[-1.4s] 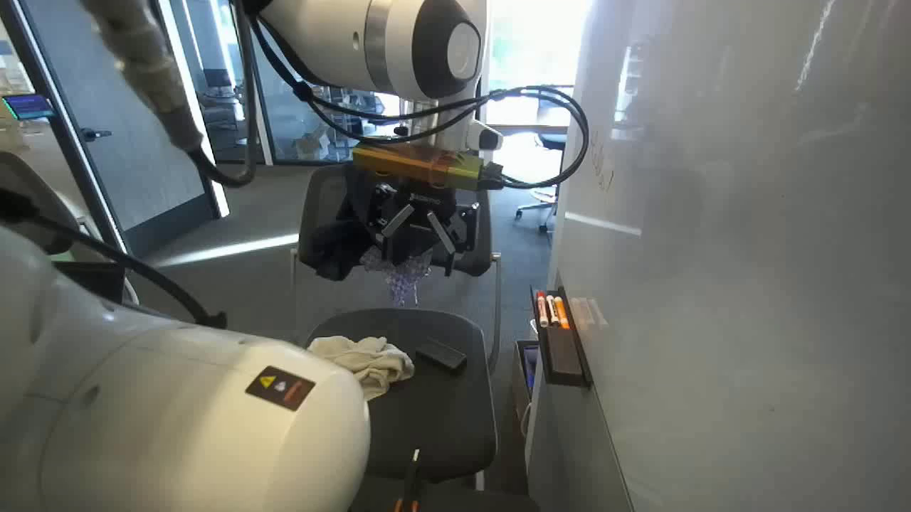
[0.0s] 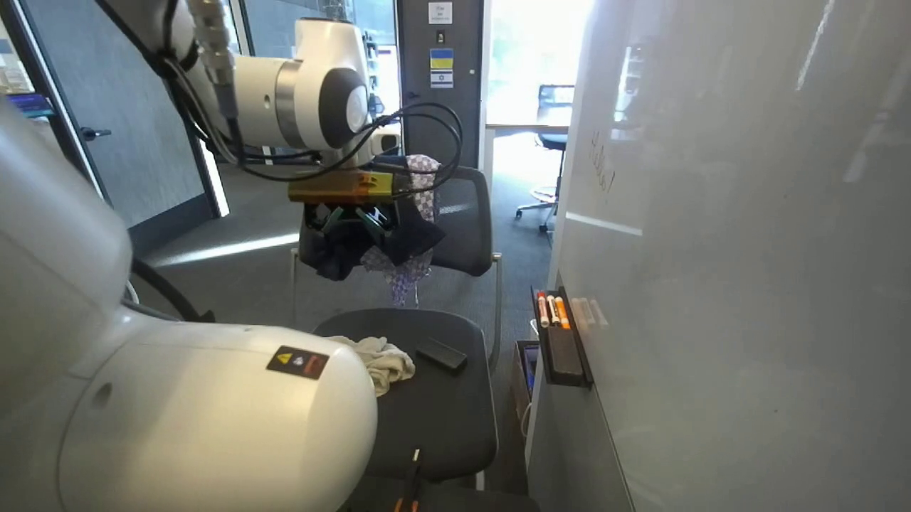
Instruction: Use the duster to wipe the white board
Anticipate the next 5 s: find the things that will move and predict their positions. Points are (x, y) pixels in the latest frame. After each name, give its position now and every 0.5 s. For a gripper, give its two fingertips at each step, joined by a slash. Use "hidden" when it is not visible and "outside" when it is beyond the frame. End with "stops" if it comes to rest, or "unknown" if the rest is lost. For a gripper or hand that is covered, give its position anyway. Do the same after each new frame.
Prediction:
gripper: (383, 246)/(334, 246) (399, 274)/(357, 283) (412, 314)/(374, 322) (430, 335)/(393, 344) (439, 337)/(403, 350) (457, 339)/(430, 363) (450, 341)/(428, 367) (450, 345)/(439, 359) (452, 353)/(444, 362) (446, 345)/(425, 367) (455, 345)/(431, 369)

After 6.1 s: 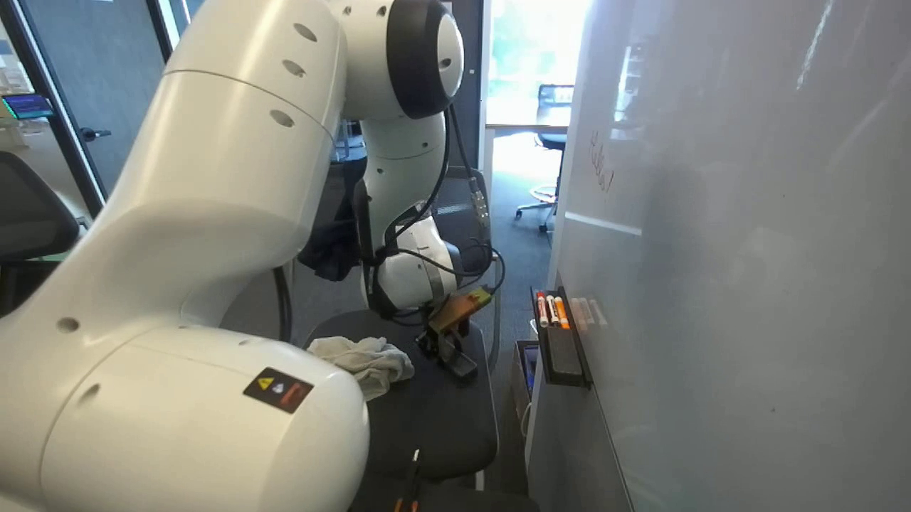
black whiteboard duster: (454, 360) (475, 323) (497, 285) (509, 257) (537, 246) (574, 234) (601, 226) (599, 214) (600, 195) (596, 151) (586, 171)
gripper: (457, 355)/(441, 367) (496, 332)/(475, 343) (511, 276)/(489, 290) (520, 240)/(501, 258) (542, 228)/(529, 249) (578, 216)/(572, 239) (595, 207)/(594, 229) (595, 196)/(595, 219) (595, 179)/(597, 204) (593, 119)/(595, 146) (585, 156)/(582, 182)

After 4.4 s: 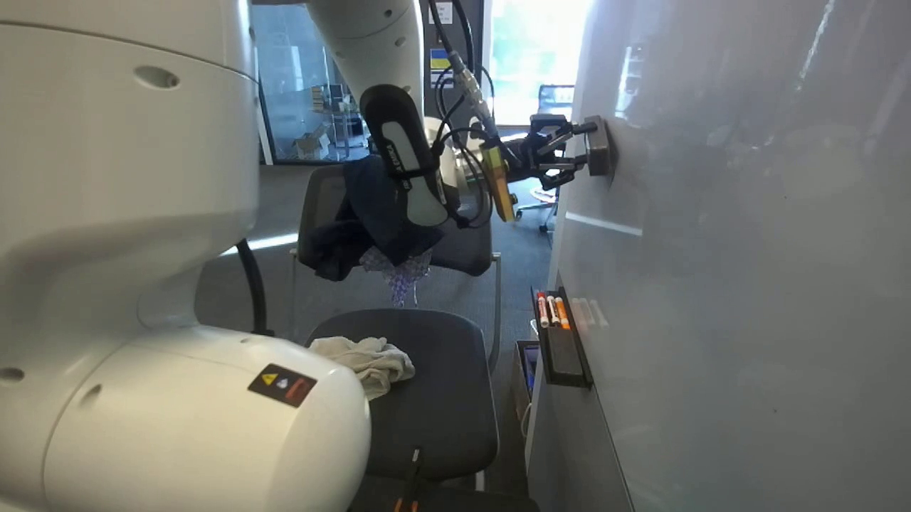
black whiteboard duster: (598, 146) (587, 168) (585, 180) (594, 152) (595, 146) (591, 161) (574, 243) (580, 251) (596, 206) (601, 171) (585, 175)
gripper: (594, 126)/(596, 153) (587, 146)/(585, 172) (584, 166)/(581, 192) (591, 127)/(589, 154) (590, 125)/(589, 153) (588, 138)/(585, 165) (573, 227)/(567, 250) (579, 236)/(578, 260) (595, 187)/(598, 213) (604, 151)/(601, 176) (589, 154)/(578, 175)

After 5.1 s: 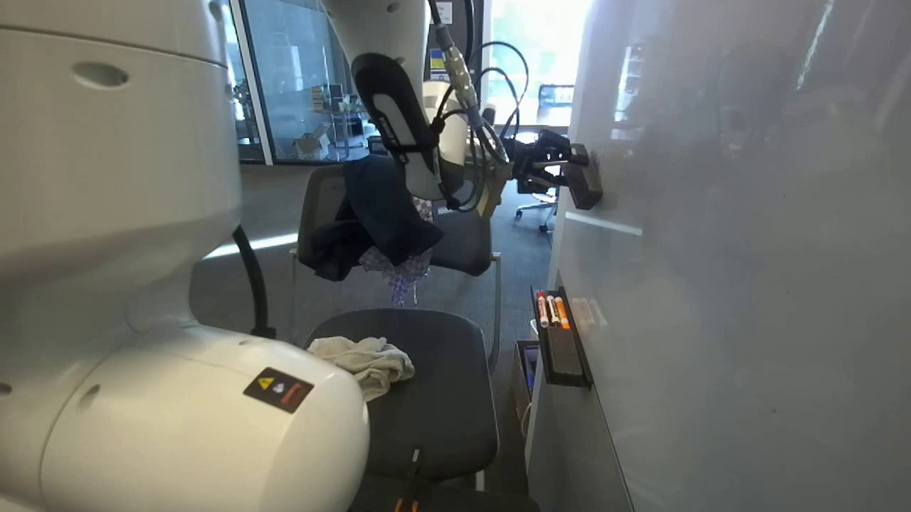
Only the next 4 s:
black whiteboard duster: (582, 176) (585, 191) (569, 197) (553, 202) (496, 218) (442, 264) (430, 327) (432, 356) (434, 361)
gripper: (585, 161)/(574, 180) (591, 177)/(577, 196) (597, 167)/(584, 187) (569, 185)/(552, 203) (505, 200)/(486, 219) (444, 248)/(426, 266) (437, 325)/(420, 343) (431, 343)/(414, 362) (458, 344)/(427, 368)

